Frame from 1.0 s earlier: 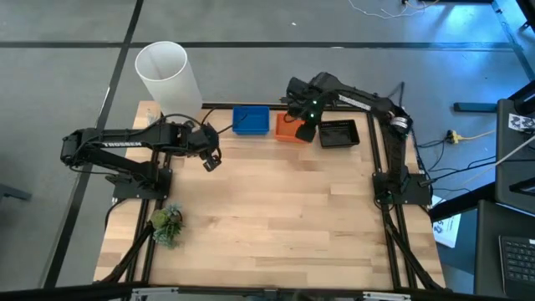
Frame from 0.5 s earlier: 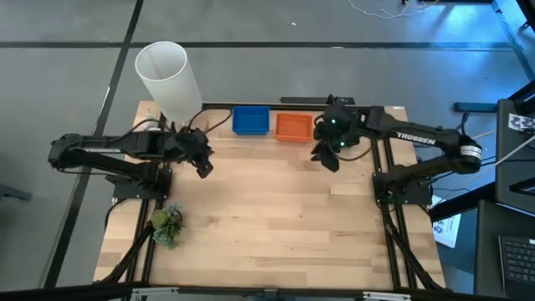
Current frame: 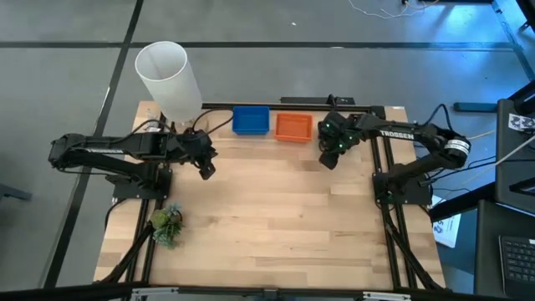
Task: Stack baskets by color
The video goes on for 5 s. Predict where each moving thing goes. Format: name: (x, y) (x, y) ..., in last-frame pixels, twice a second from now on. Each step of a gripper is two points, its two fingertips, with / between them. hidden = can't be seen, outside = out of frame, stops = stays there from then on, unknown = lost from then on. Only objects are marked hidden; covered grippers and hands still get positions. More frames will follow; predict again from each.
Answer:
robot's right gripper: (323, 160)/(326, 156) (328, 153)/(332, 149) (309, 155)/(311, 150) (306, 148)/(309, 143) (305, 144)/(308, 139) (286, 149)/(287, 143) (290, 155)/(290, 149) (289, 148)/(290, 143) (284, 145)/(285, 139) (290, 168)/(289, 162) (314, 175)/(314, 168)

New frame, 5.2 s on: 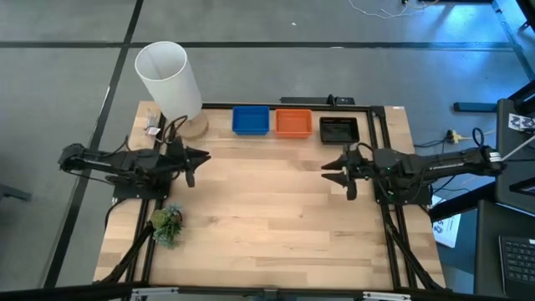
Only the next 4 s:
robot's left gripper: (210, 153)/(211, 156) (209, 160)/(209, 164) (212, 167)/(213, 170) stops
robot's right gripper: (321, 176)/(320, 169) (328, 177)/(327, 170) (328, 176)/(328, 169) (327, 176)/(328, 170) (327, 176)/(328, 170) (328, 174)/(329, 167) (331, 172)/(331, 166) stops

